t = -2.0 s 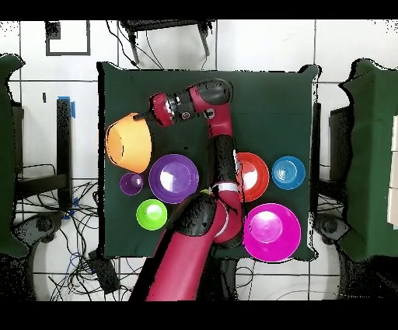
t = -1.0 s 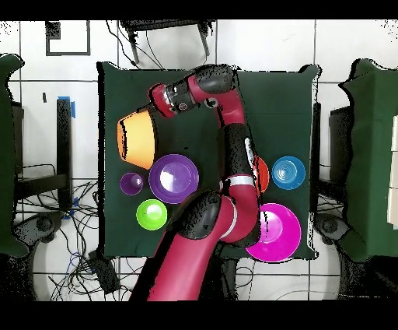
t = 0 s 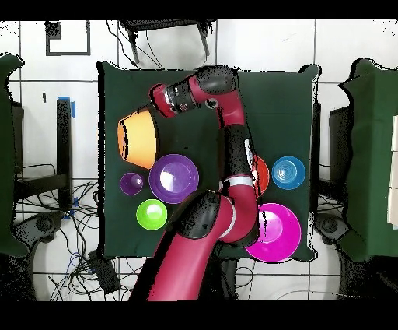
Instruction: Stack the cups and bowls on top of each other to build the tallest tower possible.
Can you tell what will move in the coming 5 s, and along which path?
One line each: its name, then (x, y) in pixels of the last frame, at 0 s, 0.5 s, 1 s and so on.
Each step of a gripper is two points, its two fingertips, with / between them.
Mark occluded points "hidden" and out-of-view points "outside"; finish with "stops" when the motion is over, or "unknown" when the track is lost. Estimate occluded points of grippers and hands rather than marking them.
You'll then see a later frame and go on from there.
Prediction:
large orange bowl: (138, 139) (139, 140) (138, 143) (132, 139) (127, 138) (129, 137) (130, 137) (132, 140) (134, 141) (137, 141) (139, 137)
gripper: (141, 111)/(141, 111) (140, 112)/(140, 112) (138, 119)/(138, 119) (132, 118)/(132, 118) (126, 118)/(126, 118) (123, 112)/(128, 122) (123, 115)/(128, 125) (127, 115)/(133, 125) (137, 116)/(144, 124) (140, 112)/(146, 120) (141, 107)/(149, 114)

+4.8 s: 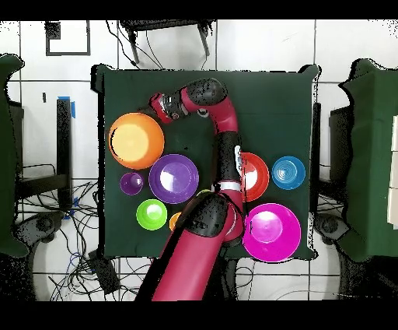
large orange bowl: (137, 141) (142, 131) (151, 115) (161, 104) (165, 103) (165, 104) (165, 104) (165, 104) (161, 107) (155, 115) (154, 116)
gripper: (140, 110)/(147, 118) (144, 100)/(152, 108) (153, 82)/(162, 89) (167, 70)/(177, 75) (178, 70)/(189, 74) (179, 73)/(191, 75) (170, 77)/(182, 77) (156, 84)/(168, 84) (148, 89)/(160, 90) (138, 97)/(151, 98) (142, 98)/(154, 99)

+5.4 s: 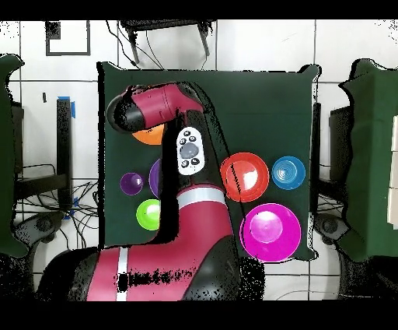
large orange bowl: (154, 116) (154, 116) (154, 116) (154, 116) (154, 116) (154, 116) (154, 116) (154, 114) (154, 110) stops
gripper: (146, 88)/(159, 90) (141, 77)/(154, 81) (136, 88)/(150, 92) (139, 109)/(152, 112) (144, 124)/(157, 127) (142, 126)/(154, 128) (139, 129)/(151, 131) (143, 131)/(155, 132) (143, 123)/(154, 124) (142, 122)/(154, 123) (149, 125)/(160, 127)

